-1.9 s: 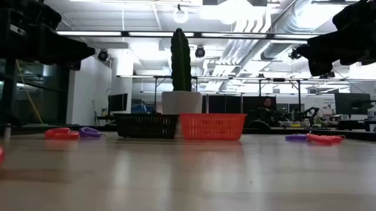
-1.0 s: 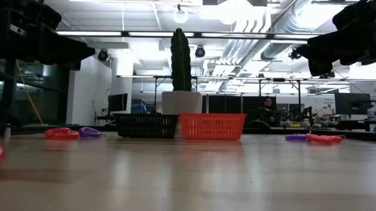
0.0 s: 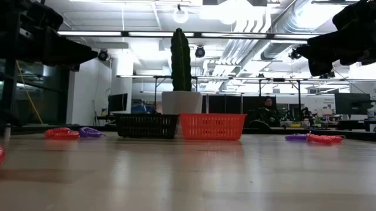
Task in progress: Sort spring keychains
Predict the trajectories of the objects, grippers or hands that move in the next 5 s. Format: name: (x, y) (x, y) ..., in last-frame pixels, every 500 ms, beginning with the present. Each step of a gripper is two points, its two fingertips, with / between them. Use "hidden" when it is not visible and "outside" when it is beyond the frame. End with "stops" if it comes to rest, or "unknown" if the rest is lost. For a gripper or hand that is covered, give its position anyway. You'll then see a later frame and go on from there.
robot's left gripper: (96, 55)/(91, 52) (95, 52)/(89, 46) (89, 23)/(84, 14) (91, 54)/(92, 52) (94, 75)/(95, 75) (87, 94)/(98, 97) (72, 115)/(83, 117) (64, 131)/(76, 134) (64, 136)/(75, 139) (68, 138)/(74, 139) (70, 138)/(72, 139)

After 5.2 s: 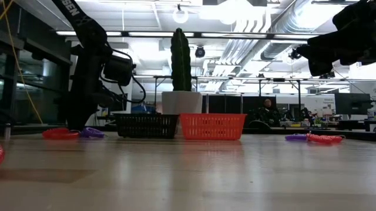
purple spring keychain: (91, 132) (101, 117) (117, 104) (133, 97) hidden hidden hidden hidden hidden hidden hidden
robot's left gripper: (70, 138)/(72, 138) (81, 123)/(82, 123) (113, 100)/(114, 99) (137, 98)/(137, 98) (139, 100)/(140, 99) (140, 103)/(141, 102) (125, 113)/(128, 112) (92, 108)/(96, 108) (91, 122)/(98, 123) (88, 135)/(94, 136) (89, 135)/(91, 136)

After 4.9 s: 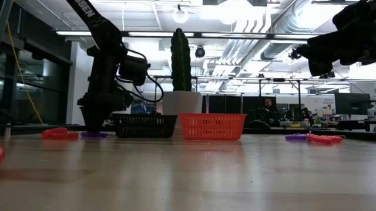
purple spring keychain: (94, 135) (95, 133) (106, 110) (129, 96) (137, 114) hidden hidden hidden hidden hidden hidden
red spring keychain: (55, 132) (55, 132) (55, 132) (55, 132) (55, 132) (55, 132) (55, 132) (55, 132) (56, 132) (59, 132) (71, 128)
robot's left gripper: (89, 135)/(92, 136) (90, 131)/(91, 131) (103, 105)/(103, 105) (125, 95)/(125, 95) (132, 111)/(133, 111) (127, 113)/(130, 113) (93, 98)/(98, 98) (67, 116)/(75, 116) (61, 127)/(71, 126) (64, 134)/(74, 134) (65, 137)/(74, 137)

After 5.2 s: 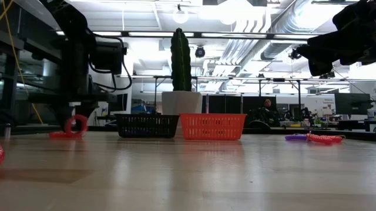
red spring keychain: (63, 135) (72, 134) (78, 134) (78, 134) (75, 135) (75, 135) (85, 122) (120, 96) (149, 86) hidden hidden
red spring keychain: (76, 126) (93, 132) (105, 135) stops
robot's left gripper: (69, 135)/(79, 135) (75, 135)/(85, 135) (83, 132)/(92, 131) (78, 129)/(86, 128) (73, 136)/(80, 136) (69, 140)/(71, 141) (75, 132)/(75, 132) (120, 89)/(120, 89) (169, 86)/(170, 86) (206, 99)/(206, 99) (201, 104)/(206, 102)

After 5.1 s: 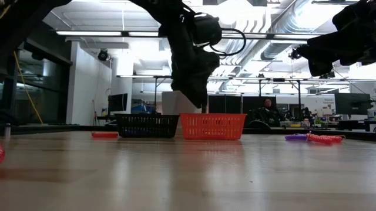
red spring keychain: (105, 135) (105, 135) (105, 135) (105, 135) (105, 135) (105, 135) (90, 136) (85, 136) (116, 98) (152, 69) (201, 79)
robot's left gripper: (198, 105)/(203, 103) (166, 97)/(171, 95) (100, 114)/(101, 114) (97, 118)/(95, 122) (102, 129)/(99, 134) (98, 137)/(94, 141) (77, 141)/(72, 143) (73, 142)/(73, 142) (89, 101)/(89, 101) (150, 55)/(150, 55) (204, 71)/(205, 71)

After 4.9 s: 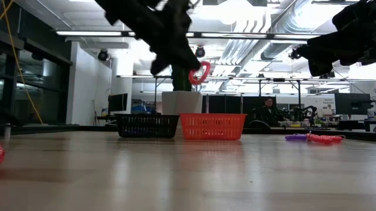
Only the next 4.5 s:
red spring keychain: (199, 73) (209, 100) hidden hidden hidden hidden hidden hidden hidden hidden
robot's left gripper: (198, 66)/(199, 66) (208, 94)/(209, 94) (204, 105)/(204, 105) (196, 109)/(204, 107) (188, 90)/(196, 87) (136, 84)/(144, 81) (19, 98)/(22, 95) outside outside outside

